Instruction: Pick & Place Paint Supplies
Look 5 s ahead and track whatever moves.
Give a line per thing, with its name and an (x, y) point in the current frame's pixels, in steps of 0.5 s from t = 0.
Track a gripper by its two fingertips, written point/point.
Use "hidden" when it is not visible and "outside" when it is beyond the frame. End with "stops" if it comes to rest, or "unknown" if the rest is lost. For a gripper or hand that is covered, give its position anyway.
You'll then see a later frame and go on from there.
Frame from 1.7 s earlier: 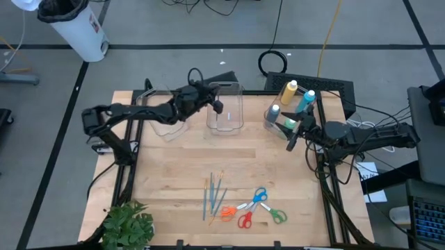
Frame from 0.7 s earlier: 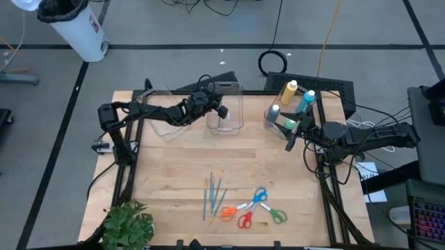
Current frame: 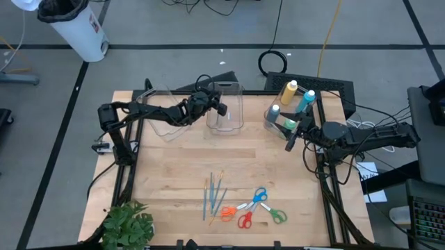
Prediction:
blue paintbrush: (218, 190) (218, 190) (218, 190) (218, 190) (218, 190) (218, 190) (215, 189) (209, 186) (210, 182) (212, 181) (210, 178)
blue paintbrush: (205, 199) (205, 199) (205, 199) (205, 199) (205, 199) (205, 199) (205, 199) (205, 199) (205, 199) (205, 199) (184, 195)
blue paintbrush: (211, 191) (211, 191) (211, 191) (211, 191) (211, 191) (211, 191) (210, 190) (207, 188) (208, 185) (208, 186) (187, 182)
blue paintbrush: (213, 195) (213, 195) (213, 195) (213, 195) (213, 195) (213, 195) (211, 195) (208, 194) (208, 193) (208, 193) (191, 186)
robot's left gripper: (219, 91)/(222, 93) (221, 90)/(228, 96) (229, 123)/(233, 133) (225, 162)/(227, 172) (222, 167)/(225, 177) (217, 168)/(220, 177) (216, 170)/(217, 172) (219, 166)/(219, 167) (216, 158)/(217, 159) (213, 163)/(217, 168) (215, 163)/(218, 166)

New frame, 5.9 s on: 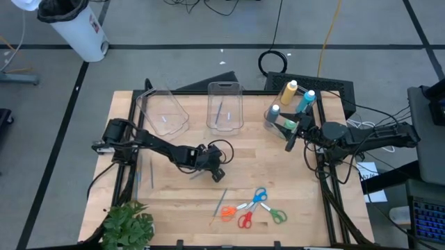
blue paintbrush: (204, 172) (213, 156) (217, 119) (220, 118) (223, 117) stops
robot's left gripper: (221, 163)/(221, 163) (227, 146)/(227, 146) (226, 104)/(226, 104) (223, 86)/(223, 86) (229, 97)/(229, 97) (230, 100)/(230, 100) (225, 99)/(229, 101) (215, 109)/(219, 114) (163, 157)/(167, 162) (129, 187)/(134, 192) (134, 188)/(140, 192)

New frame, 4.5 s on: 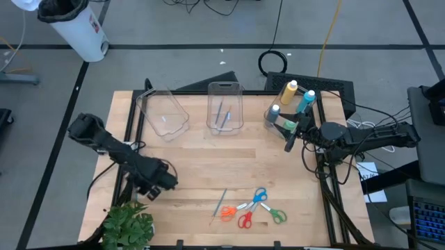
robot's left gripper: (129, 187)/(134, 192) (134, 188)/(140, 192) (136, 190)/(137, 191) (136, 186)/(136, 186) (132, 187)/(133, 187) (143, 187)/(143, 187) (134, 175)/(134, 175) (132, 179)/(132, 179) (135, 181)/(135, 181) (138, 183)/(138, 183) (139, 174)/(139, 174)

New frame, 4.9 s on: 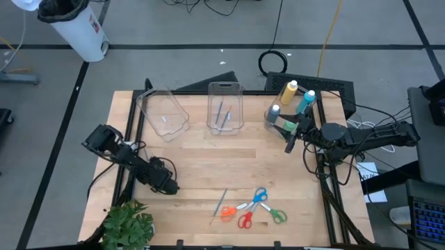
blue paintbrush: (153, 170) (153, 170) (153, 170) (153, 170) (153, 170) (153, 170) (153, 170) (155, 169) (164, 161) (173, 154) (178, 150)
robot's left gripper: (138, 174)/(138, 174) (145, 163)/(145, 163) (141, 169)/(141, 169) (134, 194)/(134, 194) (122, 205)/(122, 205) (127, 199)/(128, 199) (133, 200)/(133, 200) (134, 189)/(134, 190) (153, 172)/(153, 172) (139, 185)/(139, 185) (131, 186)/(131, 186)

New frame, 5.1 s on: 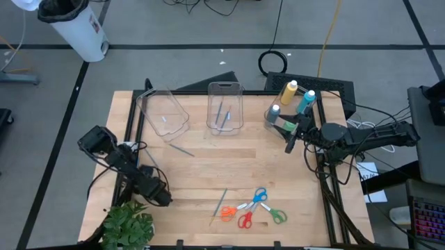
blue paintbrush: (154, 163) (157, 160) (158, 159) hidden hidden (158, 154) stops
robot's left gripper: (133, 182)/(134, 182) (158, 167)/(158, 167) (158, 155)/(159, 155) (150, 146)/(155, 146) (153, 145)/(162, 146) (154, 140)/(160, 141) (154, 141)/(155, 141) (150, 136)/(150, 136) (146, 137)/(151, 138) (143, 139)/(147, 139) (146, 139)/(147, 139)

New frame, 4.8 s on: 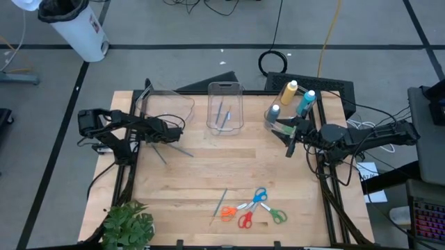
blue paintbrush: hidden hidden (151, 151) (151, 152) (151, 152) (155, 153) (161, 155) (171, 158) (185, 161) (193, 163) (194, 163)
blue paintbrush: (158, 153) (159, 156) (160, 159) (161, 160) (162, 160) (167, 161) (174, 164) (183, 167) (194, 169) (200, 171) (200, 172)
robot's left gripper: (144, 139)/(148, 139) (147, 139)/(147, 139) (158, 150)/(158, 150) (166, 144)/(166, 144) (148, 147)/(149, 147) (148, 144)/(149, 144) (159, 150)/(160, 150) (174, 154)/(175, 154) (187, 156)/(188, 156) (205, 150)/(208, 152) (209, 157)/(213, 164)

